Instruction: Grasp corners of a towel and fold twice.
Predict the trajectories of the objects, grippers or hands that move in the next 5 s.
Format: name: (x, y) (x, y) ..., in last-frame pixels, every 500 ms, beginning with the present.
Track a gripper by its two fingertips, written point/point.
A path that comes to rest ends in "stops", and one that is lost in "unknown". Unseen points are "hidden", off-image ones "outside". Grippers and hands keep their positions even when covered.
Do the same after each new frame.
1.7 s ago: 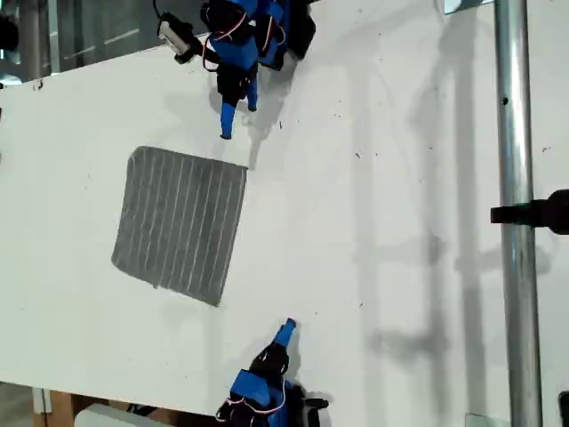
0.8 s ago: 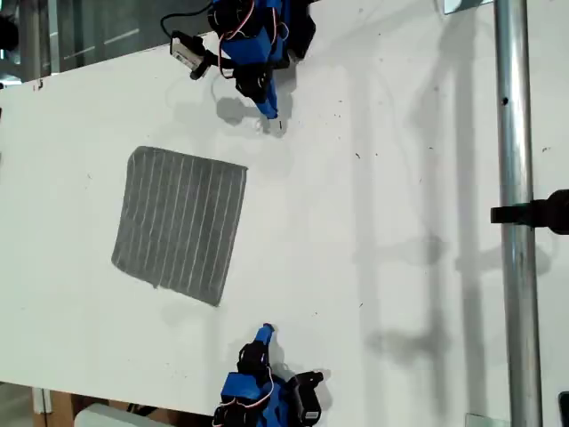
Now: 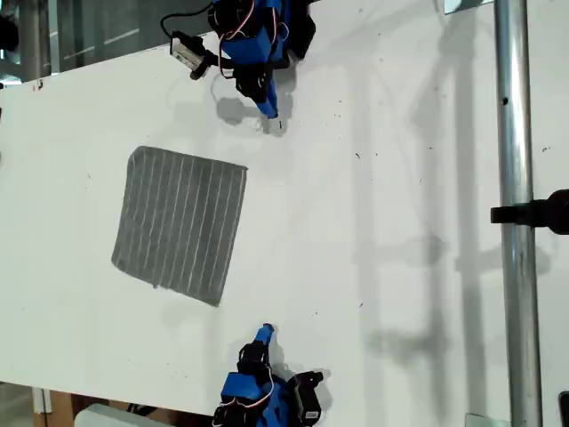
robot's left gripper: (270, 323)/(270, 323) (270, 323)/(270, 323) (270, 323)/(270, 323) (270, 323)/(270, 323) (270, 323)/(270, 323) (268, 322)/(268, 322) (238, 315)/(238, 315) (189, 299)/(178, 318) (209, 291)/(199, 308) (217, 287)/(215, 292) (219, 292)/(219, 293)
robot's right gripper: (270, 113)/(271, 112) (241, 129)/(241, 129) (205, 171)/(204, 170) (213, 167)/(201, 148) (228, 168)/(216, 150) (228, 171)/(226, 169) (230, 173)/(229, 172) (236, 175)/(236, 175) (237, 175)/(237, 175) (233, 177)/(232, 176) (240, 175)/(240, 175)

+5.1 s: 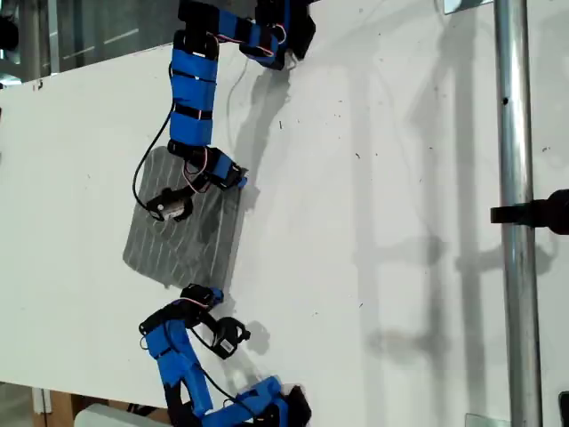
grey striped towel: (188, 222) (220, 227) (213, 221) (195, 212) (201, 215) (199, 211) (187, 200) (192, 214) (197, 224) stops
robot's left gripper: (221, 294)/(221, 295) (254, 309)/(253, 310) (200, 287)/(200, 287) (152, 264)/(152, 264) (186, 268)/(185, 268) (177, 270)/(177, 271) (156, 270)/(155, 270) (169, 278)/(168, 278) (187, 273)/(187, 274) (196, 276)/(196, 277) (193, 278)/(193, 279)
robot's right gripper: (244, 175)/(244, 175) (292, 175)/(292, 175) (220, 162)/(220, 162) (169, 146)/(169, 146) (220, 153)/(220, 153) (198, 148)/(198, 148) (154, 118)/(154, 118) (195, 128)/(195, 128) (212, 143)/(212, 142) (195, 153)/(193, 137) (187, 166)/(185, 144)

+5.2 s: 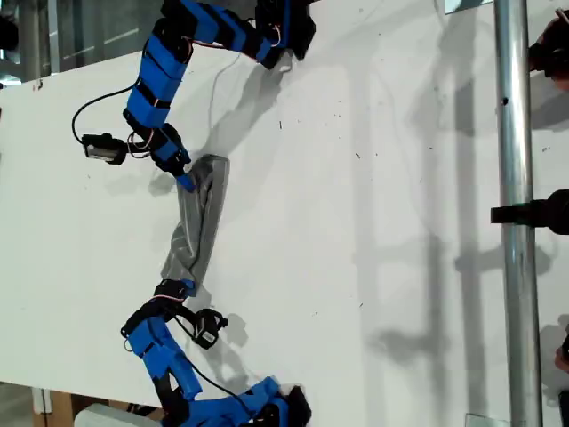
grey striped towel: (196, 224) (196, 224) (195, 221) (184, 210) (197, 219) (198, 220) (196, 218) (195, 217) (195, 217) (190, 231) (210, 197)
robot's left gripper: (193, 279)/(192, 279) (192, 279)/(192, 280) (190, 279)/(190, 280) (173, 277)/(173, 278) (191, 286)/(191, 287) (204, 281)/(204, 282) (197, 285)/(194, 295) (184, 298)/(180, 316) (240, 306)/(236, 315) (263, 313)/(261, 318) (264, 314)/(262, 318)
robot's right gripper: (185, 167)/(184, 147) (185, 178)/(184, 162) (175, 166)/(175, 165) (144, 148)/(144, 148) (201, 162)/(201, 161) (221, 155)/(221, 155) (219, 150)/(218, 141) (218, 114)/(223, 86) (215, 133)/(227, 107) (206, 174)/(218, 154) (221, 149)/(221, 148)

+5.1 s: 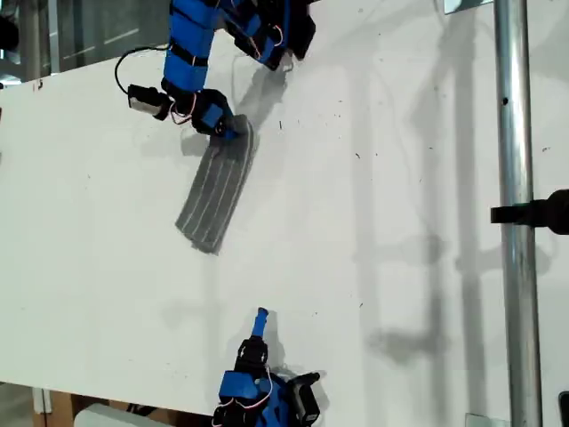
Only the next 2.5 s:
grey striped towel: (218, 184) (225, 186) (215, 206) (208, 221) stops
robot's left gripper: (264, 314)/(262, 318) (265, 314)/(263, 318) (265, 314)/(263, 319) (265, 314)/(263, 318) (268, 317)/(268, 322) (280, 323)/(279, 328)
robot's right gripper: (232, 131)/(232, 130) (214, 161)/(214, 160) (187, 213)/(190, 207) (140, 227)/(146, 220) (201, 166)/(201, 166) (260, 121)/(261, 118)

